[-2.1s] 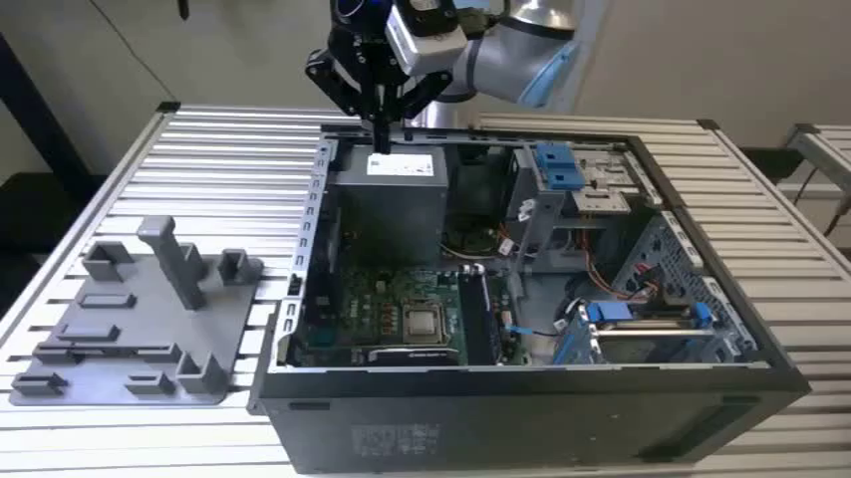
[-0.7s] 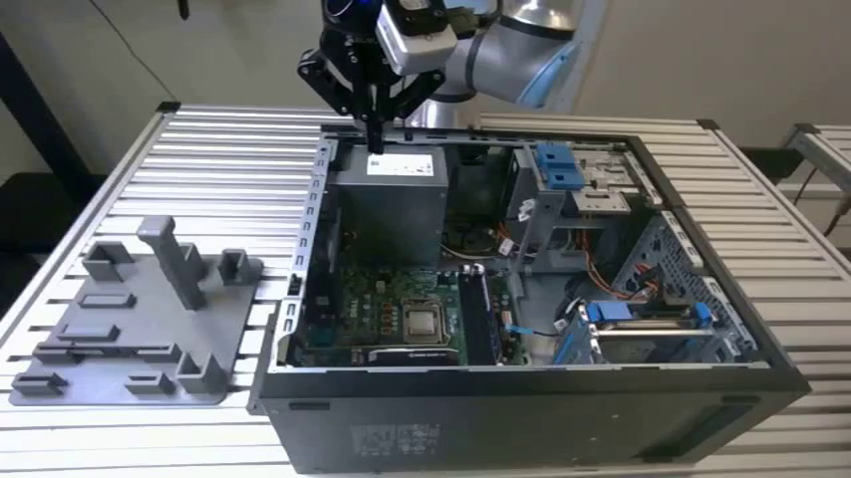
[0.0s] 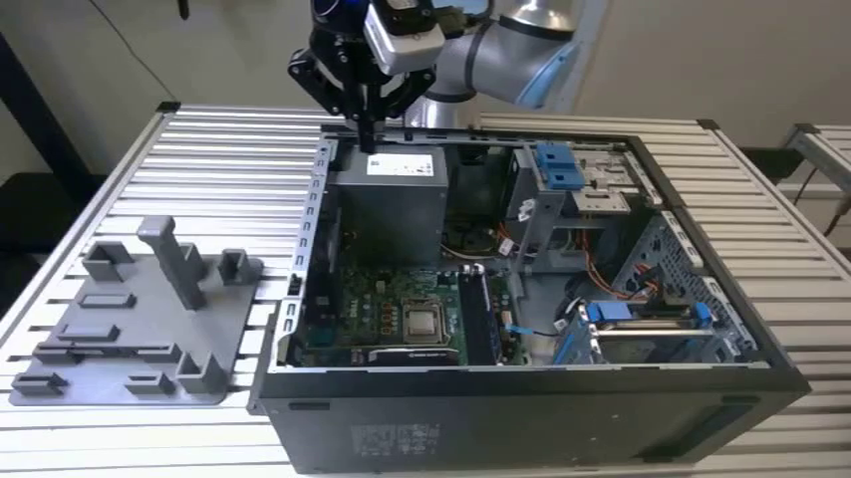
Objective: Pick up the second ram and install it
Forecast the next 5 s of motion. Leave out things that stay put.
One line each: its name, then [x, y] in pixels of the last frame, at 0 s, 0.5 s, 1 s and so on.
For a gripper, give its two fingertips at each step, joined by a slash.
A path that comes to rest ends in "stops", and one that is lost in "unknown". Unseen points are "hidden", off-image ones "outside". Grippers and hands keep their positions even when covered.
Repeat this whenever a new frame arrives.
gripper: [370, 148]/[370, 148] [364, 148]/[363, 148] [357, 148]/[357, 148] [350, 148]/[350, 148] [342, 148]/[342, 148] [335, 148]/[335, 148] [328, 148]/[328, 148] [321, 148]/[320, 148] [313, 148]/[313, 148] [305, 148]/[304, 148] [297, 148]/[296, 148]

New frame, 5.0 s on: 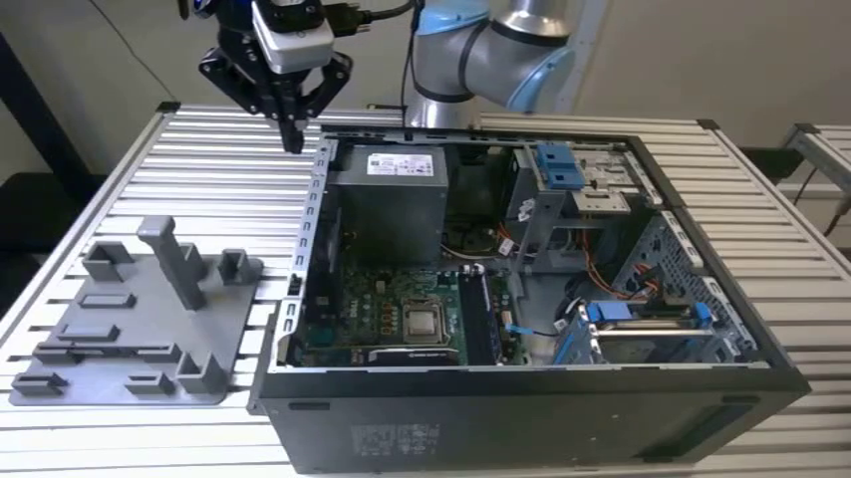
gripper: [297, 148]/[296, 148] [289, 148]/[289, 148] [282, 149]/[282, 148] [275, 149]/[274, 149] [268, 149]/[267, 149] [261, 149]/[261, 149] [255, 149]/[254, 149] [251, 149]/[250, 149] [245, 149]/[245, 149] [233, 149]/[232, 149] [221, 149]/[220, 149]

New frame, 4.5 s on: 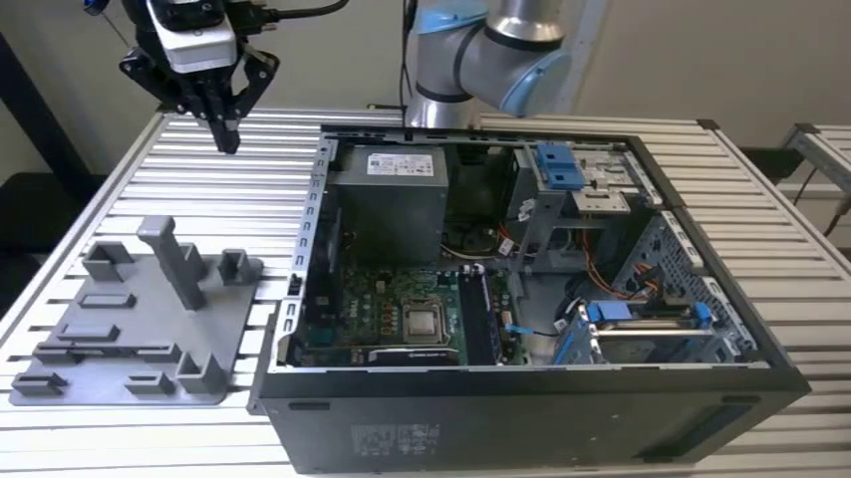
gripper: [233, 149]/[232, 149] [221, 149]/[220, 149] [209, 149]/[209, 149] [194, 149]/[194, 149] [181, 149]/[180, 149] [168, 150]/[168, 149] [160, 150]/[159, 150] [152, 150]/[152, 150] stops

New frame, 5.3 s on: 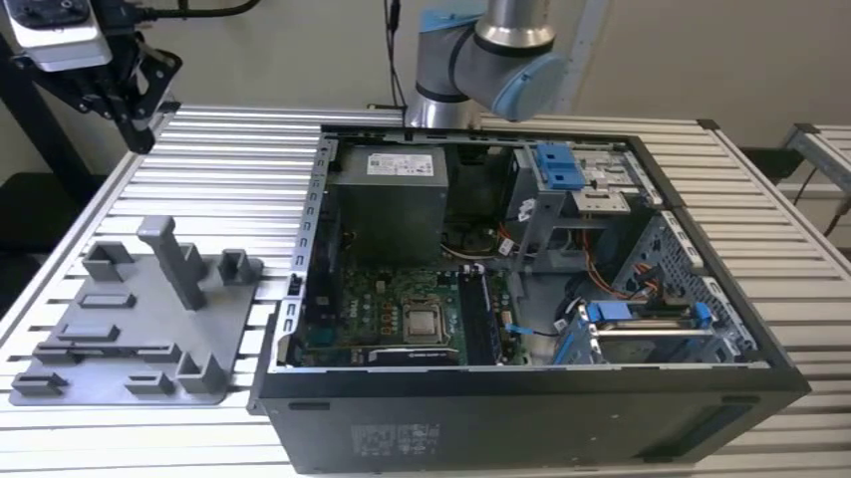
gripper: [144, 150]/[144, 150] [139, 151]/[139, 151] [134, 151]/[134, 151] [129, 152]/[129, 152] [124, 152]/[123, 152] [114, 153]/[114, 153] [104, 154]/[103, 154] [94, 154]/[93, 154] [85, 155]/[85, 155] stops

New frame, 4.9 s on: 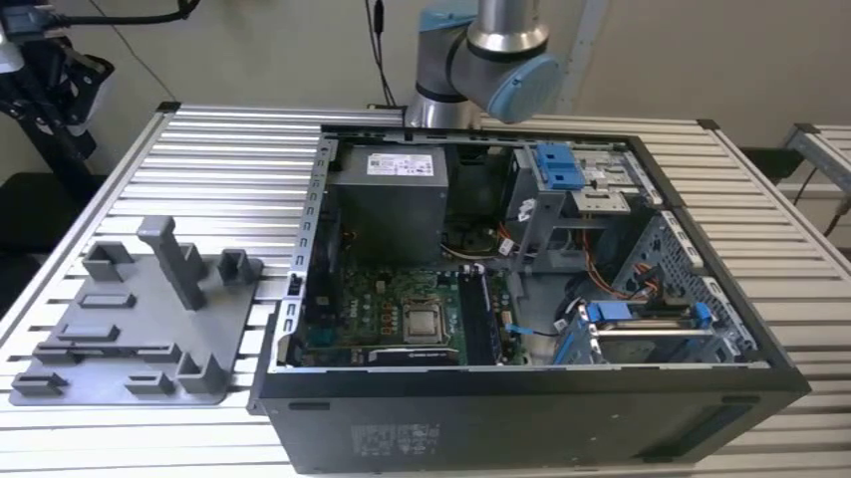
gripper: [84, 156]/[83, 156] [82, 159]/[81, 159] [80, 162]/[79, 162] [78, 165]/[78, 165] [76, 169]/[76, 169] [75, 172]/[74, 172] [73, 176]/[72, 176] [70, 181]/[70, 181] [66, 188]/[66, 188] [61, 196]/[61, 196] [57, 203]/[57, 203]

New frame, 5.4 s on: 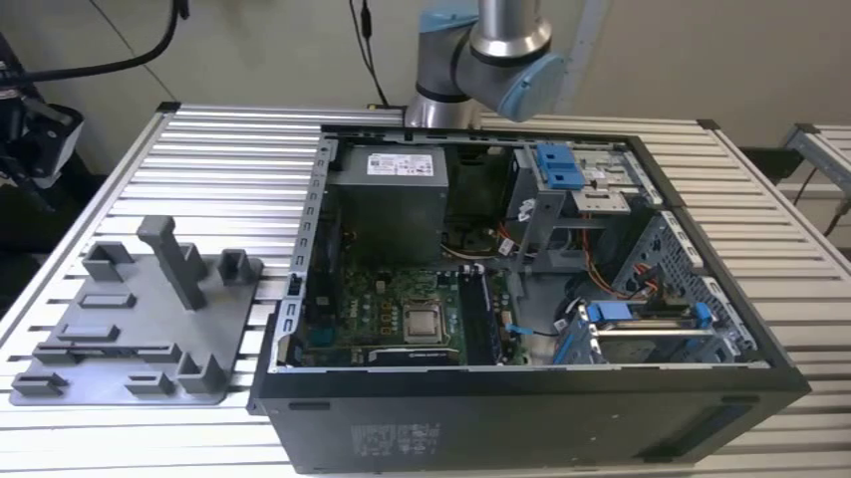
gripper: [56, 208]/[55, 208] [52, 215]/[51, 215] [49, 221]/[48, 221] [44, 231]/[43, 231] [41, 237]/[40, 237] stops

